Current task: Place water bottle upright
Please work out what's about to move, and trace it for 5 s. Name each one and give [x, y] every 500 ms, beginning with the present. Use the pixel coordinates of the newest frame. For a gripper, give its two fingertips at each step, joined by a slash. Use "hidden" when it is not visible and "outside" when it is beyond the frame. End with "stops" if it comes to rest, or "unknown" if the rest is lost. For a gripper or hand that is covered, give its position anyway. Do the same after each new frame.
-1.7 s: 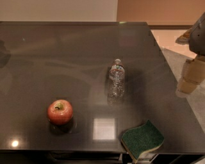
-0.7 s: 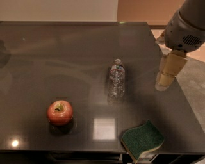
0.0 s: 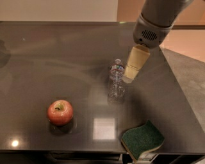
robot gripper: [126, 82]/[140, 42] [109, 79]/[136, 48] [98, 79]/[132, 54] [92, 78]/[130, 57] [91, 77]/[131, 58] [93, 73]/[136, 59] [94, 72]/[139, 64] [96, 73]/[141, 68] [97, 74]/[142, 71] [102, 75]/[135, 74] [108, 77]/[129, 77]

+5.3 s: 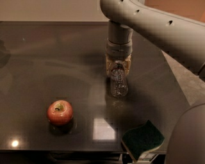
clear plastic water bottle: [119, 79] [117, 73] [114, 67] [111, 60] [109, 53] [108, 51] [107, 49] [108, 49] [109, 49] stops
robot gripper: [109, 76]/[127, 75] [106, 70]/[123, 68] [103, 64]/[116, 61] [100, 59]/[109, 54] [96, 54]/[102, 48] [96, 52]/[101, 45] [95, 50]/[100, 43] [97, 50]/[101, 42] [100, 51]/[103, 41] [101, 50]/[104, 41] [102, 50]/[105, 41]

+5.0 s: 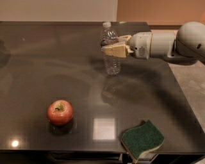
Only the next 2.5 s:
clear plastic water bottle: [111, 49] [111, 51] [111, 52] [111, 53] stops
robot gripper: [102, 50]/[105, 41] [103, 52]/[106, 42] [104, 53]/[106, 44] [104, 56]/[108, 44] [105, 61]/[111, 42] [106, 66]/[115, 41]

